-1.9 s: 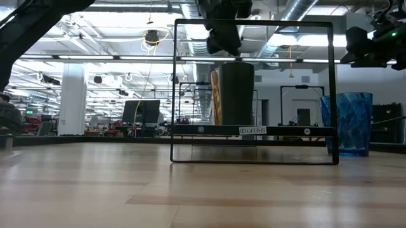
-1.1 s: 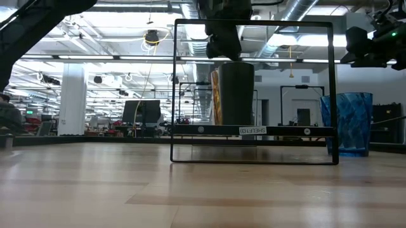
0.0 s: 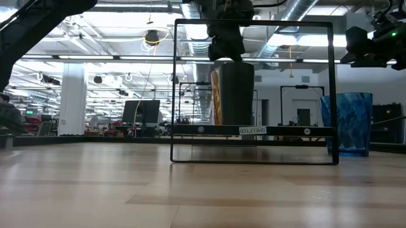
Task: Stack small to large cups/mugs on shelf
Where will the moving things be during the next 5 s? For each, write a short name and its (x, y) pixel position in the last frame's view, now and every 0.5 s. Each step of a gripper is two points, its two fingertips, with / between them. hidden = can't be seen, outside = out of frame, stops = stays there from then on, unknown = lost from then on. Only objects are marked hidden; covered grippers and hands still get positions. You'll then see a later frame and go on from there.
robot's left gripper: (240, 61)/(242, 54) (240, 61)/(242, 54) (241, 68)/(243, 60) (231, 72)/(233, 64) (230, 72)/(232, 64) (232, 69)/(234, 62) (218, 29)/(220, 24) (190, 12)/(194, 8) (145, 24)/(149, 21) (138, 40)/(142, 36) (139, 40)/(142, 37)
robot's right gripper: (340, 62)/(351, 66) (340, 62)/(351, 66) (340, 62)/(351, 66) (340, 62)/(351, 66) (340, 62)/(351, 66) (340, 62)/(351, 66) (340, 62)/(351, 65) (339, 61)/(350, 66) (323, 44)/(328, 49) (333, 63)/(335, 70) (333, 76)/(335, 85)

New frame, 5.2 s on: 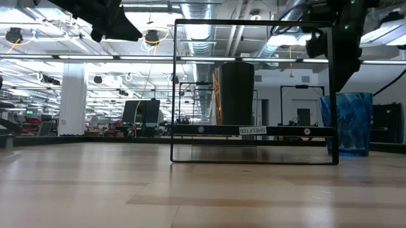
blue faceted cup: (347, 124) (347, 124) (347, 124) (348, 123) (342, 109) (323, 75) (304, 59) (285, 69) (265, 79) (257, 80) (252, 79)
robot's left gripper: (139, 40)/(142, 37) (141, 38)/(143, 35) (139, 42)/(142, 39) (139, 42)/(141, 39) (138, 44)/(141, 41) (138, 44)/(141, 41) (138, 44)/(141, 41) (138, 45)/(140, 42) (136, 48)/(138, 46) (134, 51)/(136, 49) (134, 52)/(136, 49)
robot's right gripper: (333, 87)/(335, 92) (333, 93)/(335, 97) (352, 101)/(354, 105) (348, 109)/(350, 111) (347, 110)/(347, 110) (331, 83)/(331, 83) (315, 47)/(315, 47) (291, 62)/(291, 62) (269, 70)/(269, 70) (260, 72)/(260, 72) (261, 74)/(261, 74)

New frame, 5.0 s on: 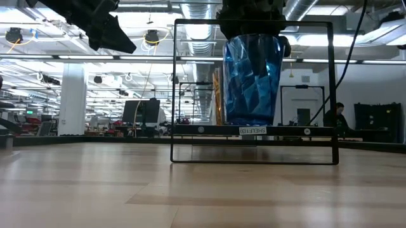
robot's left gripper: (134, 52)/(136, 49) (134, 52)/(136, 49) (134, 52)/(136, 49) (134, 52)/(136, 49) (134, 52)/(135, 50) (134, 52)/(136, 49) (144, 30)/(147, 26) (144, 30)/(147, 26) (142, 41)/(144, 37) (128, 54)/(130, 51) (118, 68)/(121, 65)
robot's right gripper: (261, 74)/(261, 74) (260, 74)/(261, 75) (260, 73)/(261, 75) (259, 71)/(262, 76) (257, 60)/(260, 66) (251, 32)/(254, 35) (268, 9)/(270, 11) (289, 12)/(290, 14) (308, 21)/(309, 24) (310, 39)/(311, 43) (314, 50)/(316, 54)

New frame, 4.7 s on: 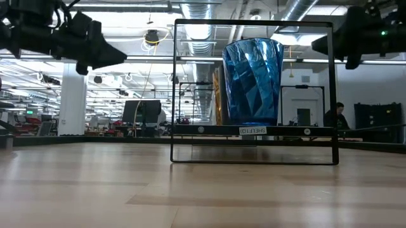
robot's left gripper: (125, 59)/(127, 56) (114, 71)/(117, 68) (107, 86)/(111, 84) (106, 87)/(111, 85) (106, 87)/(110, 85) (106, 87)/(110, 85) (105, 77)/(109, 75) (95, 89)/(99, 87) (99, 80)/(103, 78) (102, 83)/(105, 82) (110, 72)/(112, 71)
robot's right gripper: (312, 43)/(313, 47) (314, 51)/(316, 55) (315, 71)/(317, 74) (320, 70)/(323, 73) (317, 75)/(320, 78) stops

